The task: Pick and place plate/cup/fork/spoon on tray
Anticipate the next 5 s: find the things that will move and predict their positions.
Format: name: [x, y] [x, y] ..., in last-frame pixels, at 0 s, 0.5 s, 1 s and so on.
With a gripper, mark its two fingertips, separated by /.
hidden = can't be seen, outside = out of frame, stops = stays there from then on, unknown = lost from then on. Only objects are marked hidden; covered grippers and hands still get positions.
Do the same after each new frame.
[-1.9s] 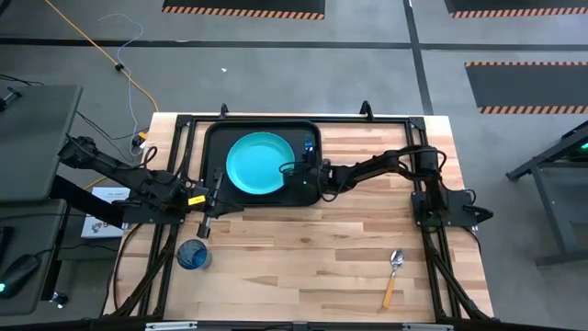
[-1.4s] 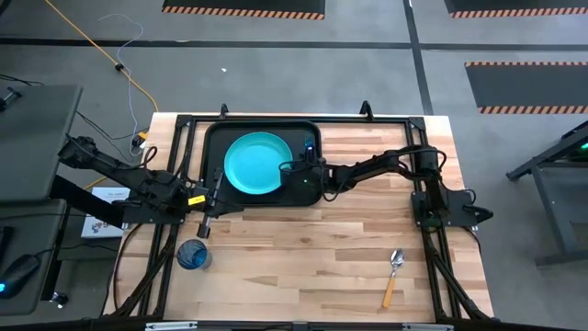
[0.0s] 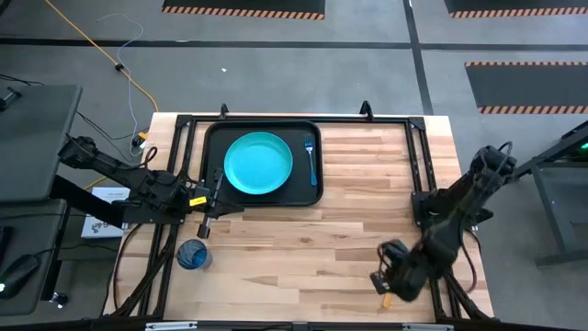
spoon with orange handle: [393, 278] hidden hidden [385, 271] hidden hidden [347, 239] [346, 238] [344, 239] [342, 239] [331, 236]
right gripper: [388, 274]/[401, 274] [387, 280]/[402, 283] [386, 277]/[397, 280] [383, 272]/[388, 272] [367, 258]/[371, 257] [354, 249]/[359, 246] [345, 242]/[350, 239] [344, 241]/[349, 239] [342, 240]/[347, 238] [340, 239]/[344, 237] [326, 236]/[329, 232]

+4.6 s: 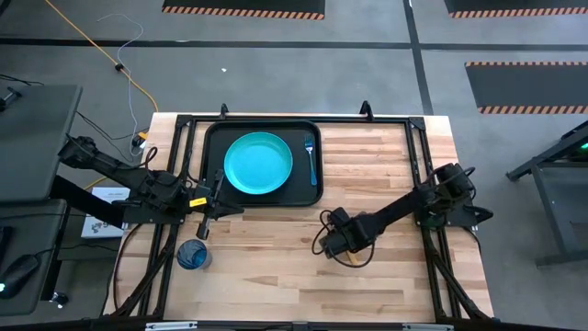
spoon with orange handle: [342, 239] [327, 235] [295, 233] [288, 233] [286, 232] [284, 230] [280, 228] [276, 226] [275, 222] [274, 216] [274, 210]
left gripper: [244, 211]/[244, 210] [244, 217]/[244, 215] [254, 224]/[254, 221] [259, 222]/[259, 220] [264, 225]/[267, 216] [264, 225]/[269, 214] [260, 222]/[265, 214] [257, 219]/[261, 213] [256, 215]/[260, 210] [256, 209]/[259, 204] [257, 203]/[258, 199]
right gripper: [339, 239]/[344, 236] [321, 235]/[324, 231] [286, 232]/[288, 228] [278, 232]/[280, 229] [277, 232]/[279, 228] [277, 230]/[280, 224] [279, 228]/[282, 219] [281, 225]/[284, 214] [280, 223]/[284, 210] [278, 220]/[282, 207] [276, 217]/[281, 203]

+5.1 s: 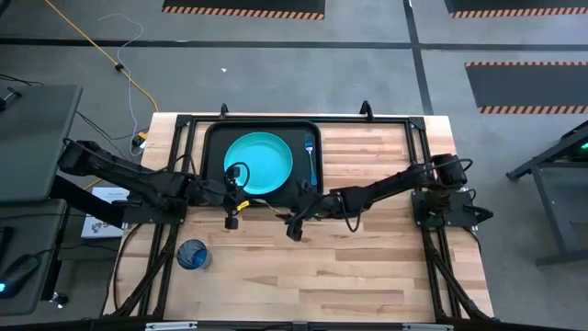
spoon with orange handle: [274, 209] [275, 209] [282, 203] [289, 198] [295, 192] [316, 183] stops
left gripper: [257, 202]/[258, 198] [258, 202]/[259, 198] [248, 199]/[249, 189] [237, 195]/[240, 181] [217, 199]/[222, 181] stops
right gripper: [276, 216]/[280, 202] [274, 212]/[277, 201] [279, 204]/[282, 196] [285, 196]/[287, 191] [291, 190]/[293, 187] [311, 185]/[313, 181] [315, 180]/[317, 177] stops

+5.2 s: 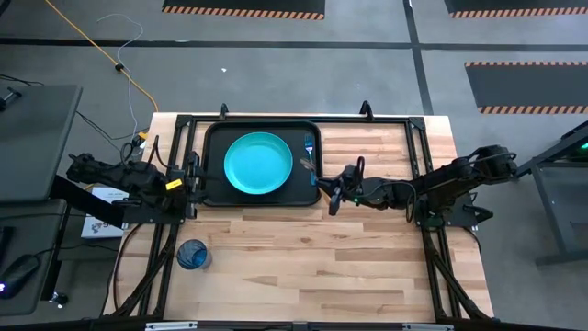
spoon with orange handle: [318, 181] [305, 176] [275, 185] [267, 196] [268, 200] [268, 200] [264, 200] [268, 204] [276, 208] [276, 209] [281, 207]
left gripper: [215, 198]/[222, 180] [219, 198]/[223, 179] [222, 197]/[225, 178] [237, 200]/[239, 182] [247, 197]/[248, 178] [252, 194]/[252, 182] [249, 192]/[249, 186] [253, 197]/[253, 191] [262, 203]/[263, 198] [264, 205]/[266, 198] [254, 202]/[256, 192]
right gripper: [314, 182]/[316, 178] [303, 177]/[303, 174] [275, 187]/[274, 183] [265, 196]/[264, 192] [264, 200]/[264, 196] [265, 200]/[265, 196] [264, 202]/[263, 194] [263, 208]/[264, 195] [265, 209]/[268, 198] [267, 207]/[269, 200] [273, 202]/[275, 198]

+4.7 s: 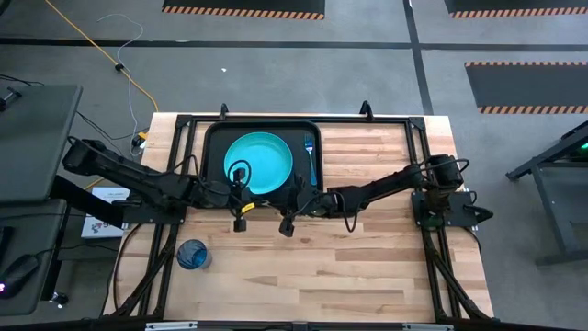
spoon with orange handle: [275, 209] [285, 206] [295, 202] [314, 199] [327, 196] [323, 190] [307, 175] [301, 170] stops
left gripper: [264, 205]/[266, 197] [248, 200]/[250, 188] [231, 196]/[235, 180] [223, 198]/[228, 180] [218, 198]/[223, 180] stops
right gripper: [267, 205]/[269, 201] [277, 200]/[279, 196] [287, 194]/[288, 190] [310, 187]/[312, 183] [327, 181]/[328, 177] [324, 174]/[325, 170] [309, 160]/[309, 156] [303, 156]/[303, 152] stops

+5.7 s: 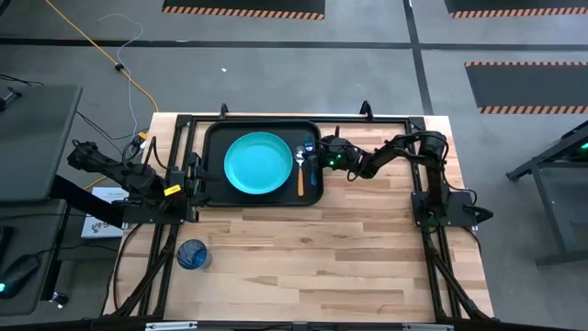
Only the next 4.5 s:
left gripper: [218, 198]/[223, 179] [219, 196]/[223, 178] [219, 195]/[222, 177] [220, 195]/[222, 177] [220, 195]/[221, 177] [220, 206]/[224, 189] [221, 230]/[225, 214] [194, 265]/[203, 250] stops
right gripper: [304, 160]/[304, 148] [303, 174]/[304, 164] [302, 188]/[303, 180] [307, 180]/[309, 173] [311, 178]/[312, 171] stops

